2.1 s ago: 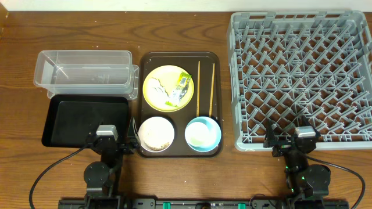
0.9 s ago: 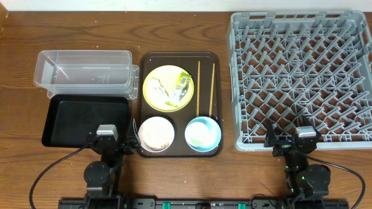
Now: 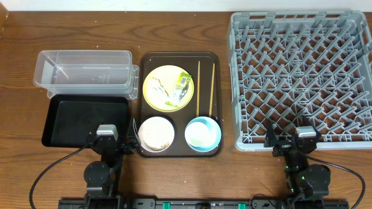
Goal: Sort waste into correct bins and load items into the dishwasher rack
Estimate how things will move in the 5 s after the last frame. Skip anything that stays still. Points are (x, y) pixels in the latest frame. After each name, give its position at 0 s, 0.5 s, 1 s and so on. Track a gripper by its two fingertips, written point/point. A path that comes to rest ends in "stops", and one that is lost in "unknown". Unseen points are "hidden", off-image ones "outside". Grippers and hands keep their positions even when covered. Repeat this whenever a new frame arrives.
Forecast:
white cup: (198, 134) (198, 134) (198, 134) (198, 134) (197, 134) (194, 133) (196, 124) (199, 119) (199, 122) (201, 122) (204, 120)
robot's left gripper: (104, 119)/(132, 118) (105, 119)/(133, 118) (117, 119)/(141, 119) (117, 122)/(142, 112) (157, 137)/(182, 137) (175, 131)/(191, 134) (184, 125)/(185, 125) (195, 107)/(195, 107) (200, 120)/(200, 120) (204, 121)/(204, 121) (204, 120)/(204, 121)
robot's right gripper: (269, 120)/(301, 117) (269, 120)/(301, 117) (264, 122)/(294, 116) (269, 104)/(302, 100) (263, 101)/(293, 99) (261, 108)/(290, 109) (261, 109)/(290, 110) (241, 106)/(261, 94) (217, 124)/(222, 95) (235, 133)/(235, 97) (202, 143)/(200, 111)

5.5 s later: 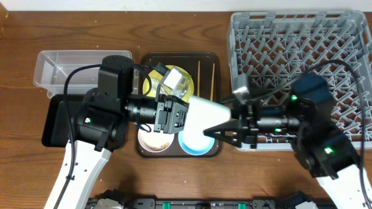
white cup: (207, 117) (271, 106) (288, 126) (277, 125) (272, 134) stops
pale pink bowl: (156, 134) (156, 134) (156, 134) (156, 134) (156, 134) (156, 134) (156, 134) (156, 134) (155, 133) (146, 126) (128, 117)
rice and food scraps: (156, 138) (156, 138) (156, 138) (156, 138) (156, 138) (156, 138) (156, 138) (156, 138) (155, 136) (147, 130) (125, 125)
robot's left gripper: (203, 117)/(205, 121) (199, 109)/(206, 114) (197, 106)/(206, 112) (194, 110)/(204, 114) (193, 113)/(204, 116) (158, 132)/(179, 129) (150, 125)/(167, 122) (155, 114)/(170, 112) (164, 127)/(174, 125) (167, 125)/(168, 125) (131, 110)/(131, 109)
robot's right gripper: (204, 128)/(206, 111) (268, 116)/(280, 116) (284, 125)/(299, 132) (272, 121)/(288, 127) (268, 117)/(289, 123) (261, 96)/(284, 95) (258, 98)/(280, 97) (257, 101)/(280, 100) (258, 102)/(281, 102) stops

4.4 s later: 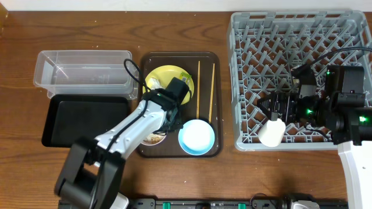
pale pink bowl: (150, 128) (131, 121) (112, 104) (98, 98) (101, 102) (114, 115) (132, 129) (155, 137) stops
rice and food scraps: (151, 131) (131, 125) (101, 124) (91, 124) stops
robot's left gripper: (167, 126)/(168, 126) (142, 112)/(143, 112) (108, 94)/(108, 94) (92, 91)/(92, 90) (98, 96)/(98, 95) (115, 108)/(115, 108) (151, 127)/(152, 127) (158, 127)/(172, 126) (148, 90)/(165, 89) (156, 97)/(157, 97) (111, 58)/(117, 56)

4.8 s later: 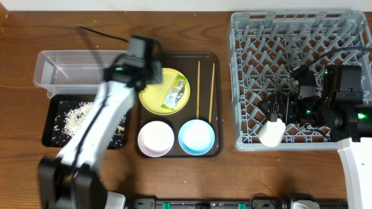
green snack wrapper: (174, 92) (174, 92) (174, 92) hidden hidden hidden hidden (87, 81) stops
robot's left gripper: (145, 67)/(146, 67) (116, 73)/(131, 68) (163, 93)/(178, 97) (167, 91)/(168, 91) (97, 60)/(119, 56) (109, 68)/(138, 67) (72, 101)/(112, 99) (58, 135)/(101, 134) (94, 92)/(129, 93) (115, 112)/(144, 116) (114, 119)/(142, 122)

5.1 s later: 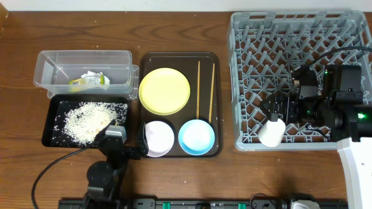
light blue bowl: (196, 137) (196, 137) (196, 137) (196, 137) (196, 137) (203, 134) (203, 134) (201, 129) (208, 121) (257, 100) (306, 80)
robot's right gripper: (261, 104)/(288, 104) (261, 104)/(288, 104) (261, 104)/(288, 104) (200, 121)/(219, 107) (187, 131)/(209, 123) (201, 137)/(208, 135) (200, 120)/(218, 113) (212, 131)/(214, 130) (221, 109)/(221, 109) (331, 79)/(331, 79) (342, 72)/(342, 72)

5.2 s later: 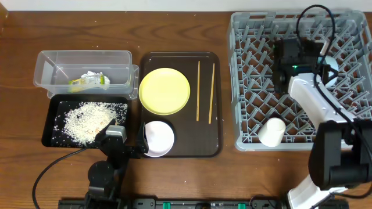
light blue bowl: (326, 71) (317, 75) (308, 79) (303, 82) stops
pale pink bowl: (156, 139) (156, 139) (156, 139) (158, 139) (162, 140) (184, 112) (246, 95) (318, 84) (359, 77) (353, 78) (339, 78)
robot's right gripper: (337, 72)/(337, 72) (325, 69)/(325, 69) (291, 81)/(307, 77) (204, 86)/(215, 81) (171, 133)/(175, 131) (190, 113)/(190, 113) (351, 58)/(351, 58) outside outside (353, 76)/(362, 74) (309, 61)/(328, 57)

